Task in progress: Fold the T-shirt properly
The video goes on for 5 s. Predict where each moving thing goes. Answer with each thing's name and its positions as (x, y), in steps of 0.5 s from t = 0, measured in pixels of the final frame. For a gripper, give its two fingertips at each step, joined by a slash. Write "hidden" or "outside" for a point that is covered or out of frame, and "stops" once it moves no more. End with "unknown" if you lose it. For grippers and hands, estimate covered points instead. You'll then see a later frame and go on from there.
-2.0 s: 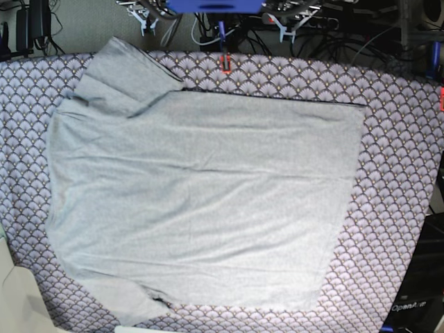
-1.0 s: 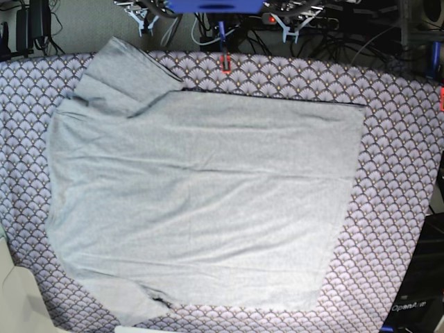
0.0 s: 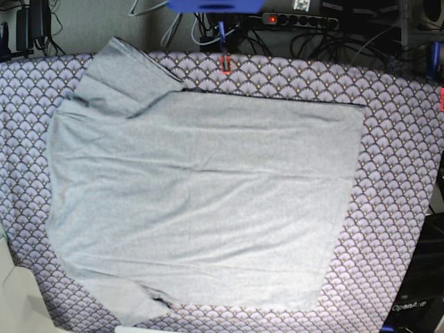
robot's left gripper: outside outside outside (355, 90)/(355, 90) (372, 126)/(359, 124) (364, 117)/(345, 114) (368, 131)/(348, 127) (372, 133)/(353, 129) (366, 125)/(345, 122) (373, 115)/(353, 115) (356, 118)/(337, 117)
robot's right gripper: outside outside (59, 9)/(58, 10) (69, 62)/(67, 63) (94, 93)/(76, 94) (104, 94)/(84, 93) (85, 92)/(67, 89) (103, 93)/(92, 92) (99, 95)/(97, 95) stops

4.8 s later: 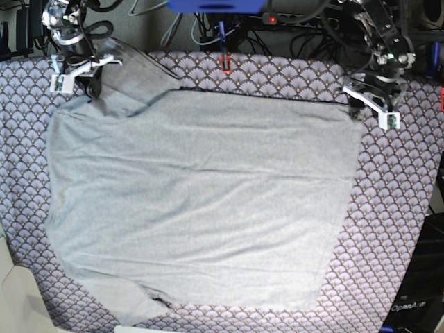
grey T-shirt: (192, 192) (191, 192) (189, 200) (188, 213) (190, 240) stops
robot's left gripper: (369, 115)/(350, 116) (345, 118)/(343, 118) (352, 132)/(351, 132) (367, 176)/(365, 176) (354, 212)/(353, 211) (348, 245)/(347, 245) (336, 247)/(335, 247) (335, 263)/(334, 263) (333, 267)/(332, 266) (330, 262)/(329, 262) (331, 263)/(330, 263)
robot's right gripper: (99, 95)/(97, 95) (99, 95)/(97, 95) (96, 101)/(94, 101) (75, 149)/(73, 150) (61, 202)/(59, 202) (80, 220)/(78, 220) (86, 229)/(84, 230) (90, 232)/(89, 232) (95, 243)/(93, 244) stops

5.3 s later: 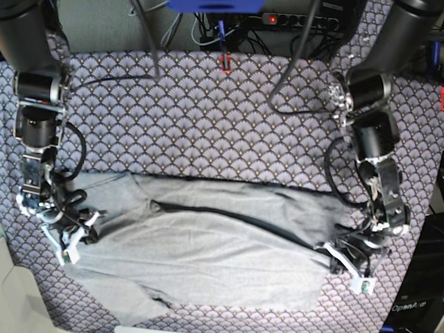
robot's left gripper: (332, 269)/(331, 269) (332, 270)/(331, 269) (348, 260)/(324, 257) (342, 230)/(319, 226) (335, 219)/(313, 216) (346, 207)/(323, 205) (349, 206)/(326, 205) (350, 194)/(328, 195) (346, 200)/(324, 202) (335, 201)/(334, 201) (339, 200)/(338, 200)
robot's right gripper: (97, 241)/(95, 241) (97, 241)/(95, 241) (99, 225)/(81, 229) (79, 206)/(61, 211) (62, 192)/(44, 196) (66, 175)/(48, 179) (67, 175)/(49, 179) (70, 174)/(52, 178) (70, 174)/(52, 178) (70, 174)/(52, 178) (64, 173)/(58, 175)

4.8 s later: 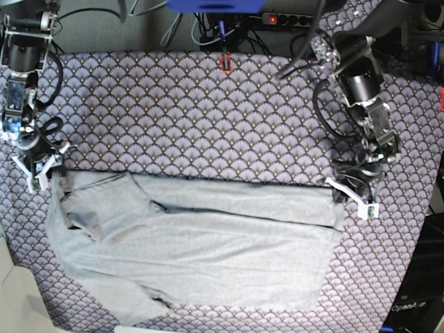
grey T-shirt: (190, 242) (195, 229) (199, 216) (203, 202) (205, 186) (207, 171) (207, 163) stops
robot's left gripper: (336, 200)/(334, 200) (349, 195)/(347, 195) (363, 184)/(361, 184) (372, 148)/(371, 148) (371, 135)/(369, 135) (375, 117)/(374, 116) (377, 108)/(375, 107) (377, 108)/(375, 107) (383, 108)/(370, 105) (387, 108)/(368, 104) (389, 108)/(369, 104)
robot's right gripper: (66, 173)/(56, 175) (59, 169)/(55, 170) (62, 150)/(58, 151) (72, 121)/(68, 123) (69, 92)/(65, 93) (67, 77)/(64, 78) (68, 72)/(64, 74) (68, 72)/(64, 74) (72, 71)/(62, 74) (63, 68)/(47, 72) (27, 99)/(11, 100)

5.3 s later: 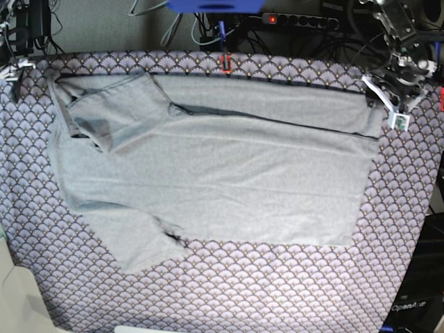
robot's left gripper: (389, 109)/(370, 105) (418, 160)/(397, 158) (382, 231)/(361, 229) (363, 256)/(343, 256) (364, 257)/(344, 256) (363, 257)/(343, 257) (347, 255)/(325, 258) (354, 244)/(330, 250) (365, 240)/(342, 247) (353, 226)/(336, 232) (345, 229)/(344, 229)
robot's right gripper: (18, 101)/(2, 102) (20, 145)/(2, 146) (32, 221)/(15, 221) (77, 223)/(59, 224) (84, 203)/(66, 203) (85, 204)/(81, 205) stops

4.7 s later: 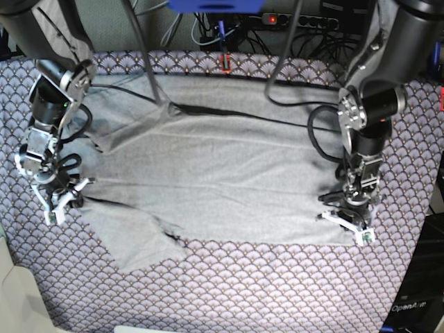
grey T-shirt: (209, 162) (207, 160) (207, 157) (207, 149) (207, 140) (208, 132) (208, 126) (208, 122) (206, 121) (206, 118) (206, 117)
robot's left gripper: (346, 229)/(344, 229) (344, 228)/(343, 229) (335, 221)/(334, 221) (349, 215)/(348, 215) (362, 208)/(361, 208) (373, 192)/(371, 192) (370, 188)/(369, 188) (376, 173)/(375, 173) (375, 152)/(374, 152) (377, 147)/(376, 147) (372, 139)/(371, 139)
robot's right gripper: (82, 203)/(79, 203) (71, 196)/(68, 197) (63, 190)/(60, 191) (66, 177)/(63, 177) (57, 176)/(55, 177) (58, 147)/(55, 147) (49, 132)/(46, 133) (60, 114)/(58, 114) (67, 100)/(64, 101) (55, 95)/(52, 95) (63, 83)/(60, 84)

